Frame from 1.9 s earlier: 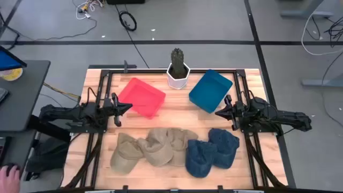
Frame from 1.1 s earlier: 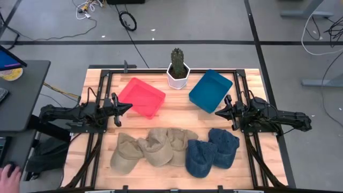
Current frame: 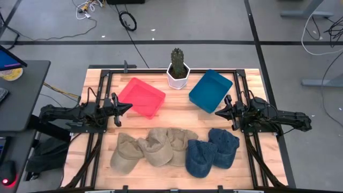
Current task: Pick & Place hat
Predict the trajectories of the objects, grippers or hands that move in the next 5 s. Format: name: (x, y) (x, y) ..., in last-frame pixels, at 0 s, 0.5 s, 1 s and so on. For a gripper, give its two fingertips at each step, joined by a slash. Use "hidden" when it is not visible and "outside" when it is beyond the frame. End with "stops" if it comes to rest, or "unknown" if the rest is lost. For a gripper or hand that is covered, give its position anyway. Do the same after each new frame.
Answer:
robot's right gripper: (215, 114)/(215, 113) (215, 114)/(215, 113) (219, 110)/(219, 109) (244, 87)/(243, 87) (268, 74)/(267, 73) (277, 46)/(276, 46) (270, 34)/(270, 34) (249, 42)/(249, 42) (235, 62)/(234, 61) (211, 81)/(211, 80) (201, 128)/(201, 127)

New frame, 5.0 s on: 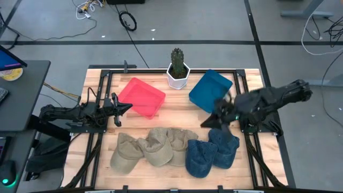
robot's right gripper: (201, 128)/(201, 127) (207, 152)/(207, 151) (216, 167)/(216, 166) (220, 178)/(220, 177) (221, 182)/(221, 182) (223, 177)/(223, 176) (222, 176)/(222, 175) (221, 176)/(222, 174) (221, 176)/(223, 167) (221, 171)/(223, 161) (224, 162)/(226, 155)

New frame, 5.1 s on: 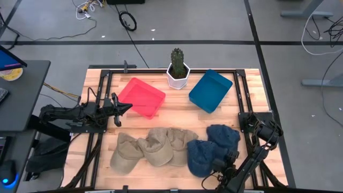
blue denim cap: (223, 144) (223, 141) (221, 138) (214, 134) (207, 131) (199, 123) (191, 114) (196, 94) (195, 70) (181, 54) (177, 41)
robot's right gripper: (224, 161)/(226, 157) (228, 153)/(228, 153) (227, 153)/(227, 153) (224, 150)/(224, 149) (223, 142)/(223, 142) (213, 126)/(213, 126) (213, 126)/(213, 126) (218, 108)/(218, 108) (221, 86)/(221, 86) (213, 73)/(213, 73) (198, 64)/(198, 64)

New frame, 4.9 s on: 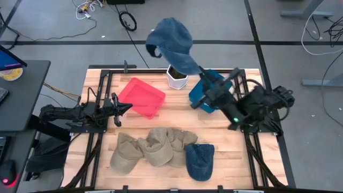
blue denim cap: (173, 46) (190, 21) (220, 5) hidden hidden hidden hidden (233, 28) (227, 53) (217, 70) (216, 79)
robot's right gripper: (199, 67)/(199, 67) (206, 49)/(206, 49) (238, 18)/(238, 18) outside outside outside (237, 14)/(237, 14) (234, 35)/(234, 35) (221, 62)/(221, 62) (221, 74)/(221, 74) (220, 85)/(220, 85)

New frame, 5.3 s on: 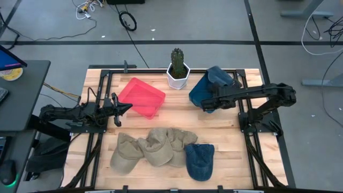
blue denim cap: (221, 81) (218, 83) (211, 86) (208, 87) (208, 87) (209, 86) (210, 86) (210, 86) (210, 87) (210, 89) (213, 92)
robot's right gripper: (225, 87)/(225, 87) (219, 87)/(219, 87) (212, 93)/(212, 93) (209, 98)/(211, 96) (207, 105)/(210, 99) (205, 92)/(210, 87) (203, 77)/(207, 74) (203, 76)/(208, 73) (204, 78)/(210, 75) (207, 79)/(208, 79) (211, 83)/(212, 83)

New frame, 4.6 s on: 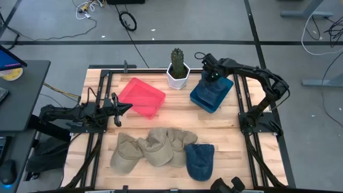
robot's right gripper: (208, 80)/(208, 80) (211, 83)/(211, 83) (210, 85)/(211, 85) (210, 85)/(211, 84) (209, 86)/(213, 82) (211, 81)/(216, 79) (207, 82)/(212, 81) (201, 90)/(205, 88) (193, 99)/(197, 97) (194, 120)/(197, 115) (200, 132)/(202, 126)

